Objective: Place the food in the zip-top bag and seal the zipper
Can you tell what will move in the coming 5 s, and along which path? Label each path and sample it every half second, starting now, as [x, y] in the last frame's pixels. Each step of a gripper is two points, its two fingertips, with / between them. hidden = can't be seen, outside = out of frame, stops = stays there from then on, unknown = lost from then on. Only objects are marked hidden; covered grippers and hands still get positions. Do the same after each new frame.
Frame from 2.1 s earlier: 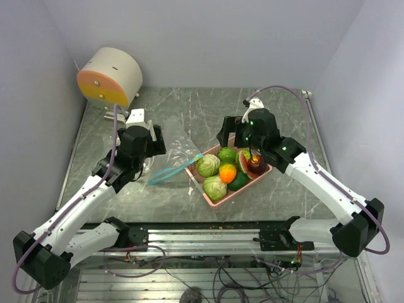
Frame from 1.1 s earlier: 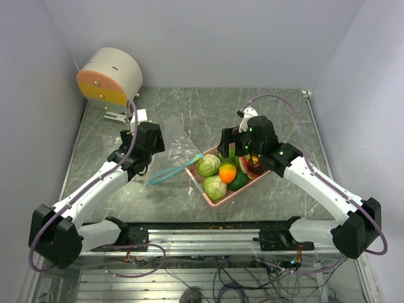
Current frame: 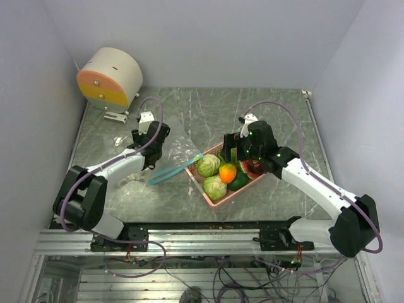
polka-dot zip-top bag: [129, 155] [133, 154] [144, 141] [153, 153] [153, 155] [152, 159] [149, 167] [153, 167] stops
robot's left gripper: [139, 145]/[150, 143] [140, 143]/[140, 143] [143, 140]/[143, 140] [152, 150]/[152, 150] [155, 152]/[155, 152] [153, 152]/[153, 152] [128, 152]/[128, 152] [141, 160]/[141, 160] [148, 157]/[148, 157] [151, 158]/[151, 158] [152, 158]/[152, 158]
robot's right gripper: [221, 153]/[241, 149] [220, 153]/[240, 149] [203, 155]/[220, 147] [170, 148]/[187, 141] [160, 149]/[177, 144] [170, 149]/[172, 148] [178, 158]/[182, 156] [179, 160]/[200, 152] [212, 173]/[235, 168] [217, 173]/[240, 170] [222, 169]/[235, 168]

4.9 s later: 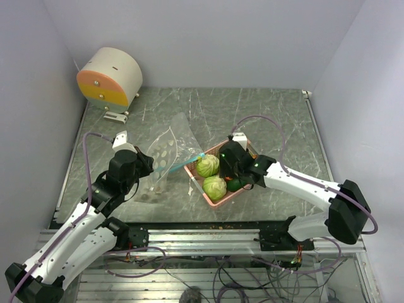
polka-dot zip-top bag: [155, 165] [155, 165] [154, 166] [153, 167] [154, 168] [158, 168] [162, 167] stops
clear bag with blue zipper: [173, 146] [173, 146] [173, 146] [173, 146] [173, 146] [175, 144] [179, 140] stops
green-orange mango: [228, 171] [200, 151] [171, 149] [174, 151] [160, 159] [145, 180] [148, 181] stops
dark red apple: [256, 164] hidden hidden hidden hidden hidden [256, 164] [256, 164] [254, 164] [207, 147] [170, 152]
robot's right gripper: [222, 170]/[235, 169] [193, 158]/[202, 152] [166, 156]/[175, 150] [171, 160]/[181, 155] [156, 153]/[173, 144] [187, 153]/[209, 146] [246, 154]/[270, 157] [247, 163]/[270, 165] [247, 164]/[266, 165] [201, 148]/[217, 143] [163, 152]/[176, 145]

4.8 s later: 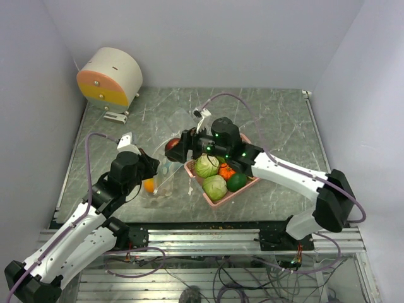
green-orange mango: [148, 181] [147, 184] [148, 187] [149, 189] [149, 189] [150, 189] [150, 189] [150, 190] [149, 190] [150, 191] [155, 193]
dark red apple: [175, 148] [161, 159] [154, 163] [154, 163] [155, 164] [155, 164] [155, 164] [154, 164] [154, 165] [155, 165] [159, 165]
watermelon slice: [247, 167] hidden hidden [247, 167] hidden [247, 167] [235, 148] [202, 152] [178, 163] [163, 172] [162, 175]
robot's right gripper: [167, 153]/[179, 145] [161, 155]/[179, 147] [190, 147]/[212, 144] [228, 162]/[251, 162] [232, 164]/[251, 164] [244, 160]/[250, 160] [227, 141]/[234, 141] [183, 137]/[187, 134] [165, 151]/[169, 149] [173, 145]/[192, 140] [223, 165]/[245, 166]

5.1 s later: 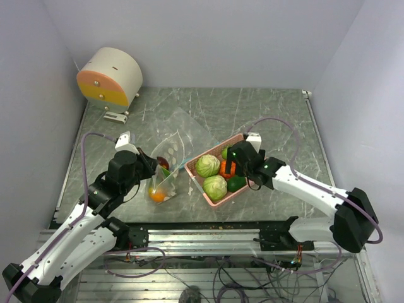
green-orange mango: [157, 193] [155, 193] [154, 193] [153, 194] [153, 194] [146, 193] stops
small orange pumpkin: [229, 169] [229, 169] [231, 166] [211, 158] [173, 150] [164, 169] stops
dark green avocado: [236, 183] [236, 183] [237, 182] [237, 182] [237, 182] [237, 182] [237, 182] [237, 183] [237, 181] [217, 159] [184, 160]
bumpy yellow-green fruit: hidden [248, 161] [248, 161] hidden hidden hidden hidden hidden hidden [251, 169] hidden
robot's right gripper: [228, 167]/[249, 168] [221, 171]/[240, 172] [223, 168]/[239, 169] [206, 154]/[222, 150] [166, 157]/[179, 149] [168, 159]/[187, 148] [214, 167]/[237, 163] [229, 179]/[251, 178] [232, 177]/[247, 176] [205, 150]/[218, 146] [167, 152]/[178, 146]

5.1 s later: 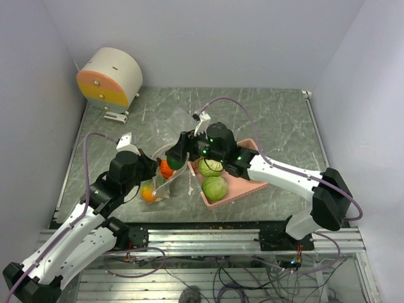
polka-dot zip-top bag: [161, 174] [161, 175] [161, 176] [162, 177] [164, 178] [163, 176] [161, 175] [160, 176] [161, 177] [173, 187] [183, 197]
green-orange mango: [148, 192] [146, 190] [145, 189] [147, 190] [153, 192] [148, 185] [142, 183] [140, 184] [141, 186] [149, 192] [155, 201]
dark red apple: [154, 166] [155, 166] [155, 167] hidden [163, 167] hidden hidden hidden hidden hidden hidden
watermelon slice: [158, 181] [158, 181] [159, 181] [162, 181] [166, 180] [161, 177] [158, 177] [156, 181] [156, 183] [161, 190] [165, 201]
small orange pumpkin: [167, 169] [168, 170] [168, 171] [171, 172] [175, 172] [175, 174] [174, 177] [173, 180] [173, 183] [176, 195] [180, 208]
dark green avocado: [176, 160] [176, 164] [176, 168] hidden hidden hidden hidden hidden hidden [197, 199] [197, 201]
robot's left gripper: [157, 162]/[157, 162] [159, 162]/[159, 162] [160, 163]/[160, 163] [163, 163]/[163, 163] [165, 163]/[165, 163] [135, 156]/[154, 154] [148, 160]/[158, 164] [153, 162]/[159, 168] [154, 163]/[160, 169] [159, 165]/[165, 174] [168, 175]/[172, 184]
robot's right gripper: [167, 153]/[179, 147] [165, 154]/[182, 146] [175, 181]/[182, 162] [170, 200]/[171, 181] [172, 182]/[173, 181] [177, 171]/[177, 170] [165, 167]/[165, 166] [165, 167]/[166, 166] [165, 168]/[165, 167] [169, 172]/[169, 171] [177, 187]/[177, 185]

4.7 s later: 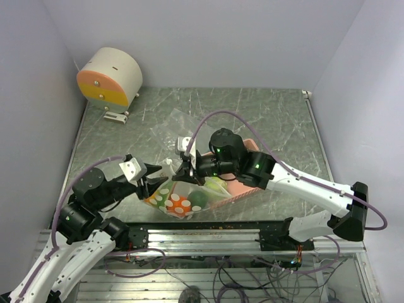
polka-dot zip-top bag: [182, 194] [184, 200] [183, 200] [177, 202] [160, 207] [154, 208] [153, 208] [154, 208] [155, 207] [166, 198] [176, 192]
green-orange mango: [155, 196] [155, 206] [154, 206] [150, 207] [140, 207] [137, 208] [137, 208] [137, 208] [138, 207] [146, 201] [151, 199]
watermelon slice: [165, 195] [164, 206] [164, 205] [159, 205] [149, 204] [144, 203] [144, 203] [144, 203] [145, 203] [152, 198] [156, 197]
small orange pumpkin: [179, 205] [182, 212] [182, 213] [176, 214] [160, 217] [155, 218] [154, 217] [154, 216] [155, 214] [165, 207] [173, 204]
dark green avocado: [197, 199] [197, 203] [197, 203] [188, 203] [166, 203] [159, 202] [160, 202] [160, 203] [161, 202] [169, 193] [175, 188]
robot's left gripper: [162, 167]/[168, 177] [173, 182]/[175, 191] [180, 191]/[180, 191] [175, 182]/[175, 182] [174, 181]/[174, 181] [154, 153]/[154, 153] [92, 145]/[102, 142] [67, 157]/[83, 150] [70, 159]/[86, 153] [114, 157]/[132, 163] [144, 159]/[160, 177]
robot's right gripper: [172, 179]/[172, 178] [180, 191]/[180, 190] [182, 191]/[181, 190] [187, 188]/[189, 171] [173, 186]/[174, 166] [175, 201]/[173, 177] [145, 198]/[146, 175] [122, 209]/[125, 187] [128, 195]/[128, 194] [156, 175]/[156, 173] [159, 173]/[159, 172]

